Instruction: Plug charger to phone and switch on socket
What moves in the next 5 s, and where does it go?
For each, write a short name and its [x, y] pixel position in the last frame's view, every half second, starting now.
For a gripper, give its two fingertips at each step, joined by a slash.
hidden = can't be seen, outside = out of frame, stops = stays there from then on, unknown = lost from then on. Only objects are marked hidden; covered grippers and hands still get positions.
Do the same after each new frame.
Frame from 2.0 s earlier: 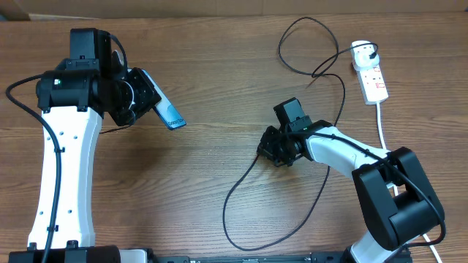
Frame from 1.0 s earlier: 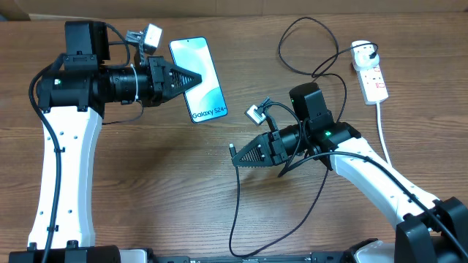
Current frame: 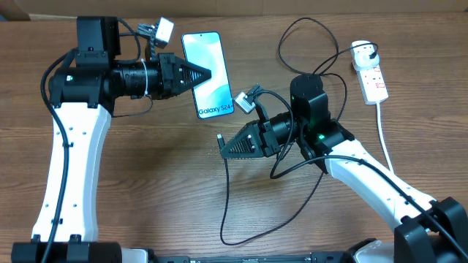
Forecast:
black charger cable plug: [221, 142] [221, 133] [222, 124] [222, 121] [222, 121] [219, 120] [216, 120] stops
robot's right gripper: [222, 154]/[222, 154] [222, 145]/[222, 145] [222, 134]/[222, 134] [222, 132]/[222, 132] [221, 131]/[221, 131] [217, 132]/[217, 132] [216, 130]/[216, 130] stops

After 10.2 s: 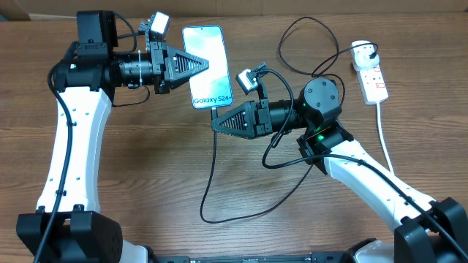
Galaxy smartphone: [207, 67] [208, 72] [208, 73] [208, 74] [208, 77] [207, 78] [207, 78] [207, 78] [208, 79] [202, 81] [191, 83]
black charger cable plug: [214, 113] [216, 117] [216, 118] [217, 120] [217, 122] [217, 123] [217, 123] [217, 123] [218, 124] [214, 124] [206, 122]
robot's left gripper: [208, 66]/[208, 66] [208, 70]/[208, 70] [208, 71]/[208, 71] [208, 73]/[208, 73] [208, 76]/[208, 76] [207, 79]/[207, 79] [207, 79]/[207, 79] [207, 79]/[207, 79] [208, 80]/[208, 80] [201, 79]/[201, 79] [191, 83]/[191, 83]
robot's right gripper: [214, 124]/[214, 124] [216, 127]/[216, 127] [217, 127]/[217, 127] [217, 128]/[217, 128] [217, 129]/[217, 129] [217, 130]/[217, 130] [217, 130]/[217, 130] [217, 128]/[217, 128] [217, 122]/[217, 123] [218, 109]/[218, 119] [219, 123]/[230, 136]

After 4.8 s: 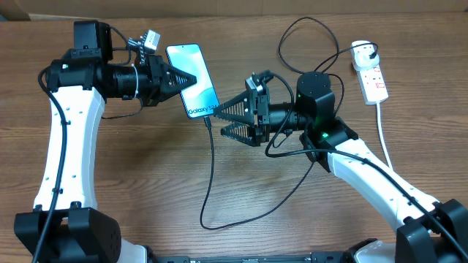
Galaxy smartphone: [192, 81] [197, 88] [211, 97] [217, 104] [217, 107] stops
black charger cable plug: [208, 122] [209, 124] [221, 128] [226, 133] [227, 135] stops
robot's left gripper: [193, 81]/[193, 81] [195, 87]/[195, 87] [216, 98]/[216, 98] [218, 105]/[218, 105] [217, 107]/[219, 105] [210, 116]/[216, 111] [190, 117]/[199, 112] [163, 66]/[176, 62] [90, 84]/[140, 68] [83, 127]/[133, 106] [105, 135]/[149, 117]
robot's right gripper: [216, 115]/[223, 131] [224, 131]/[241, 142] [227, 131]/[247, 141] [228, 129]/[249, 139] [229, 129]/[250, 138] [229, 129]/[251, 138] [234, 133]/[258, 141] [257, 124]/[291, 130] [298, 100]/[339, 109] [391, 67]/[423, 96] [401, 65]/[428, 91]

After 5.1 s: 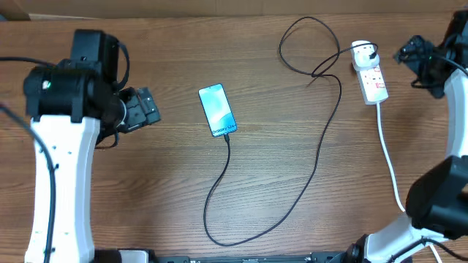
robot's left gripper: [108, 134]/[151, 116] [127, 128]/[166, 112] [160, 112]/[203, 110] [149, 112]/[198, 113] stops
robot's right gripper: [402, 57]/[430, 82] [407, 45]/[435, 68] [390, 67]/[417, 87] [383, 74]/[409, 93] [379, 70]/[402, 90] [380, 70]/[403, 91] [387, 69]/[405, 93] [382, 68]/[401, 92] [380, 70]/[400, 93] stops

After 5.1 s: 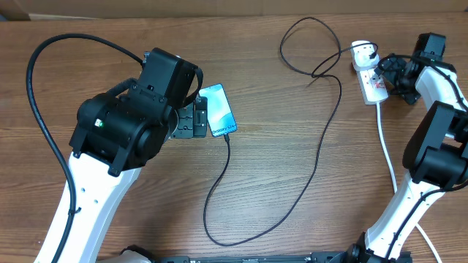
robot's right gripper: [380, 72]/[403, 92] [376, 71]/[399, 91] [379, 66]/[403, 86] [421, 34]/[451, 59] [390, 67]/[416, 87] [381, 70]/[405, 89] [379, 70]/[403, 89] [378, 70]/[401, 90] [377, 72]/[400, 91] [385, 62]/[410, 83] [404, 70]/[439, 97]

